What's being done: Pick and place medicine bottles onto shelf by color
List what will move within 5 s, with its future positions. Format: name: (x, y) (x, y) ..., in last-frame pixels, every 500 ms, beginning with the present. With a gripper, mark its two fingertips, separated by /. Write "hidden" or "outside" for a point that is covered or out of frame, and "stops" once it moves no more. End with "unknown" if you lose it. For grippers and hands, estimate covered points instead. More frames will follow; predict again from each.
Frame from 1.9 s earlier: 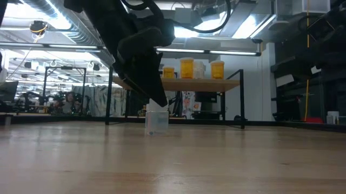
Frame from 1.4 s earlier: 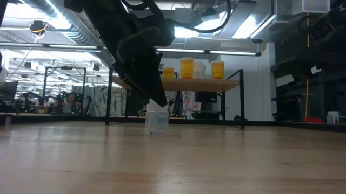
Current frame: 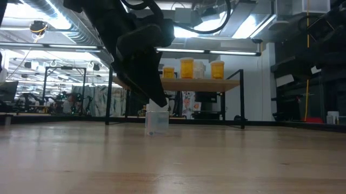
white bottle with pink label: (158, 117) (158, 117) (158, 117) (159, 117) (170, 46) (150, 47) (147, 56) (144, 64) (143, 68) stops
robot's left gripper: (160, 104)/(165, 103) (160, 104)/(165, 103) (160, 104)/(165, 103) (161, 104)/(165, 103) (168, 40)/(172, 34) (149, 42)/(153, 39) (143, 62)/(147, 61) (142, 64)/(148, 63) (152, 55)/(158, 53) (160, 39)/(163, 31) (147, 32)/(148, 26)

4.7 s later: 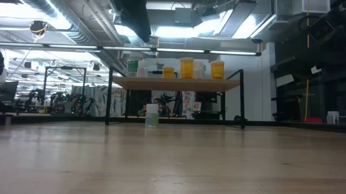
robot's left gripper: (149, 40)/(150, 34) (146, 37)/(147, 33) (146, 66)/(153, 65) (138, 83)/(145, 83) (135, 92)/(143, 93) (140, 104)/(147, 107) (139, 104)/(149, 107) (141, 102)/(150, 108) (144, 102)/(154, 106) (145, 104)/(156, 106) (148, 105)/(160, 105)

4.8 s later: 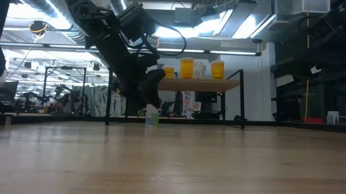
small white bottle with green label: (152, 116) (152, 116) (152, 116) (153, 116) (155, 116) (160, 116) stops
robot's left gripper: (147, 105)/(159, 106) (149, 106)/(160, 106) (149, 107)/(160, 107) (151, 107)/(158, 107) (153, 110)/(159, 109) (156, 110)/(163, 107) (163, 105)/(169, 102) (163, 105)/(168, 103) (161, 106)/(166, 105) stops

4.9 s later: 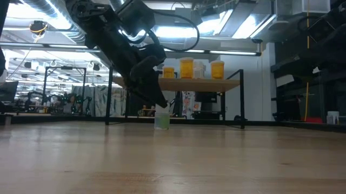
small white bottle with green label: (162, 116) (162, 116) (162, 116) (162, 116) (162, 116) (163, 116) (162, 116) (162, 116) (162, 116) (163, 116) (165, 107)
robot's left gripper: (162, 106)/(166, 105) (158, 109)/(162, 109) (161, 107)/(165, 106) (161, 107)/(166, 106) (161, 107)/(166, 106) (161, 107)/(165, 106) (159, 109)/(164, 107) (163, 106)/(168, 104) (161, 116)/(164, 116) (166, 111)/(170, 111) (168, 109)/(170, 109)

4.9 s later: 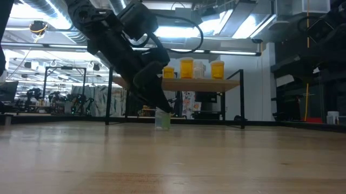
small white bottle with green label: (163, 116) (173, 69) (166, 59) (167, 66) (168, 69) stops
robot's left gripper: (167, 110)/(170, 110) (179, 73)/(183, 71) (167, 57)/(170, 55) (169, 64)/(172, 63) (169, 65)/(173, 64) (170, 63)/(175, 61) (164, 27)/(170, 23) (129, 33)/(133, 28) (122, 35)/(124, 27) (111, 63)/(111, 55) (103, 66)/(101, 58)
robot's right gripper: (298, 62)/(280, 75) (298, 62)/(280, 75) (298, 62)/(280, 75) (298, 62)/(280, 75) (298, 62)/(280, 75) (298, 61)/(280, 75) (298, 62)/(280, 75) (298, 58)/(279, 71) (311, 41)/(285, 56) (302, 29)/(281, 43) (279, 36)/(270, 48)

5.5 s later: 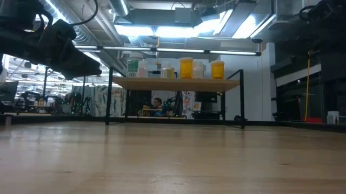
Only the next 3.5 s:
robot's right gripper: (293, 37)/(277, 50) (295, 43)/(278, 55) (287, 45)/(272, 53) stops

